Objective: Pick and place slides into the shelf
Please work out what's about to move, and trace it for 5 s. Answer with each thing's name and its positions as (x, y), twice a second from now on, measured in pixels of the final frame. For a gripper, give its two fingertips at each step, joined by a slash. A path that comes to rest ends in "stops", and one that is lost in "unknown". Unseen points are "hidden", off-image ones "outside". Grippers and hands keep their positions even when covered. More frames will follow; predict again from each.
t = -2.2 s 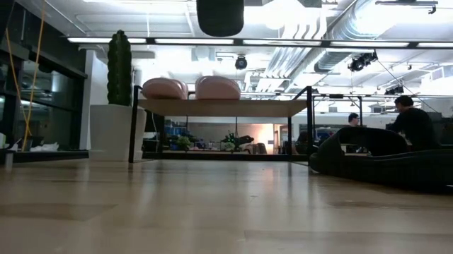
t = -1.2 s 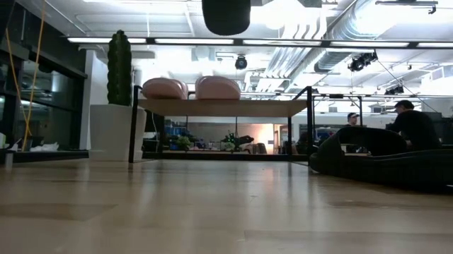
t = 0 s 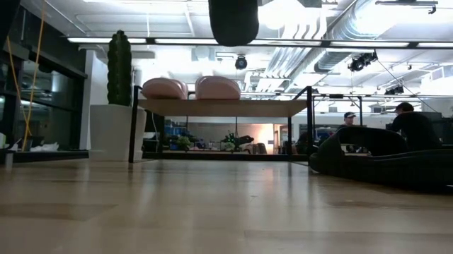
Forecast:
black slide sandal: (234, 13) (233, 13) (231, 10) (236, 3) (246, 25) (257, 30) (268, 42) (270, 61) (271, 71) (273, 76) (276, 80)
robot's right gripper: outside outside outside outside outside outside (279, 18)/(278, 16) (276, 36)/(276, 34) (277, 49)/(277, 47) (278, 56)/(278, 54) (282, 65)/(282, 63)

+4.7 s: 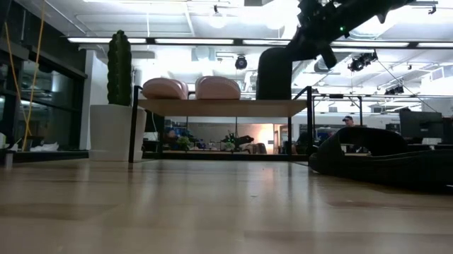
black slide sandal: (274, 78) (277, 81) (280, 82) (282, 82) (283, 85) (283, 88) stops
robot's right gripper: (280, 59)/(279, 58) (284, 66)/(283, 65) (291, 71)/(289, 68) (296, 73)/(293, 70) (297, 73)/(292, 69) (297, 72)/(291, 69) (285, 58)/(282, 55) (287, 66)/(286, 60) (283, 80)/(285, 73) (280, 82)/(282, 77) (281, 81)/(281, 81)

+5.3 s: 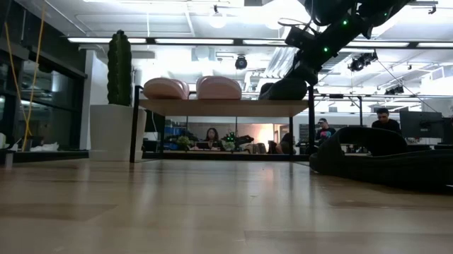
black slide sandal: (283, 90) (283, 90) (282, 91) (280, 92) (277, 90) (272, 87) (255, 92) (239, 91) stops
pink slide sandal: (219, 88) (219, 88) (219, 88) (217, 89) (216, 89) (216, 89) (212, 89) (199, 90) stops
robot's right gripper: (281, 84)/(282, 83) (283, 85)/(285, 80) (287, 88)/(289, 82) (286, 90)/(286, 89) (281, 85)/(281, 85) (277, 80)/(277, 80) (262, 87)/(262, 87) (245, 88)/(245, 88) stops

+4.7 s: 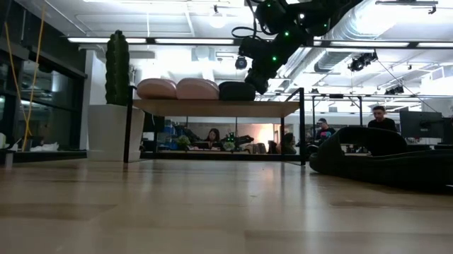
robot's right gripper: (246, 89)/(246, 89) (244, 91)/(247, 87) (247, 79)/(251, 74) (260, 62)/(261, 58) (271, 44)/(270, 41) (323, 47)/(318, 45) (349, 87)/(342, 79) (367, 96)/(361, 85) (378, 124)/(373, 111) (371, 131)/(366, 118) (366, 145)/(363, 132)

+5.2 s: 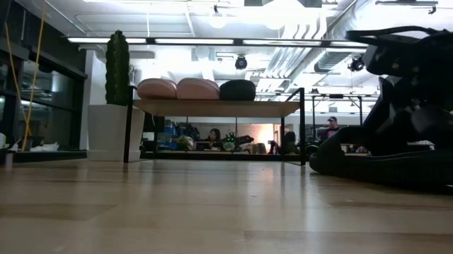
black slide sandal: (388, 160) (387, 155) (386, 150) (380, 117) (362, 79) (331, 56) (313, 62) (293, 69) (287, 75) (281, 80) (276, 86)
robot's right gripper: (364, 145)/(362, 132) (355, 140)/(355, 139) (353, 136)/(353, 136) (346, 107)/(346, 107) (333, 82)/(333, 82) (309, 51)/(309, 51) (303, 58)/(303, 58) (284, 64)/(284, 64) (281, 69)/(281, 69) (273, 80)/(273, 80) (272, 79)/(272, 79)

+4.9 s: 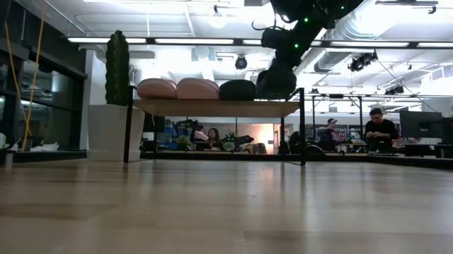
robot's right gripper: (272, 79)/(272, 79) (268, 82)/(268, 82) (269, 92)/(269, 92) (271, 92)/(271, 91) (273, 80)/(275, 76) (272, 79)/(274, 75) (269, 90)/(271, 86) (264, 82)/(266, 80) (263, 80)/(266, 79) (266, 88)/(267, 88) (267, 89)/(267, 89)

